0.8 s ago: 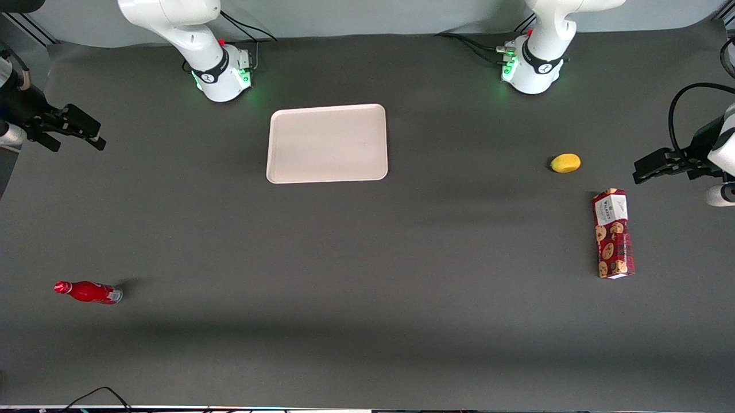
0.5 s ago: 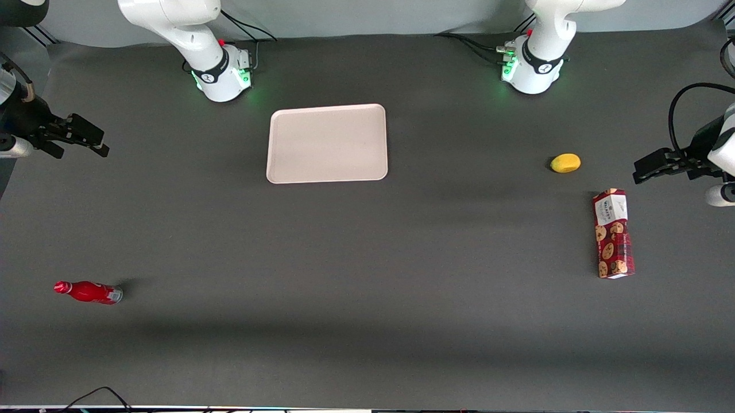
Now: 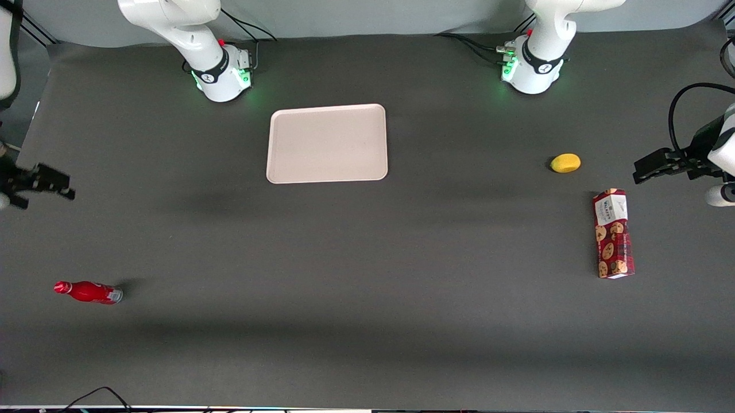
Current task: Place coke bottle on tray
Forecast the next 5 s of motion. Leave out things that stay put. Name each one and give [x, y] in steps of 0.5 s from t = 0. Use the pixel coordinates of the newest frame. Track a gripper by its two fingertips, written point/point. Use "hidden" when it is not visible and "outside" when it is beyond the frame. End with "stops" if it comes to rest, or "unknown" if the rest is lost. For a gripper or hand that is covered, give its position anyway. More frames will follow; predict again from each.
red coke bottle: [90, 291] [90, 291] [90, 291] [90, 291] [90, 291] [88, 293] [76, 285] [82, 239] [153, 185] [232, 152] [264, 145]
gripper: [28, 207]/[72, 198] [34, 271]/[73, 257] [39, 290]/[76, 274] [45, 294]/[81, 278] [50, 296]/[84, 281] [60, 294]/[79, 285] [55, 292]/[68, 286] [34, 235]/[48, 229] [127, 179]/[141, 177] [215, 140]/[227, 139] [264, 131]/[275, 131]

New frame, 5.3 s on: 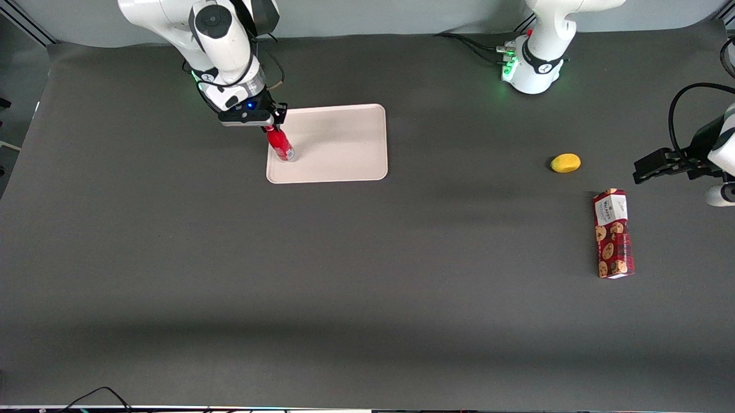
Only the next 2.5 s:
gripper: [266, 130]/[277, 130] [262, 135]/[281, 135] [250, 141]/[280, 142] [187, 164]/[219, 166] [112, 204]/[150, 205] [77, 217]/[118, 220]

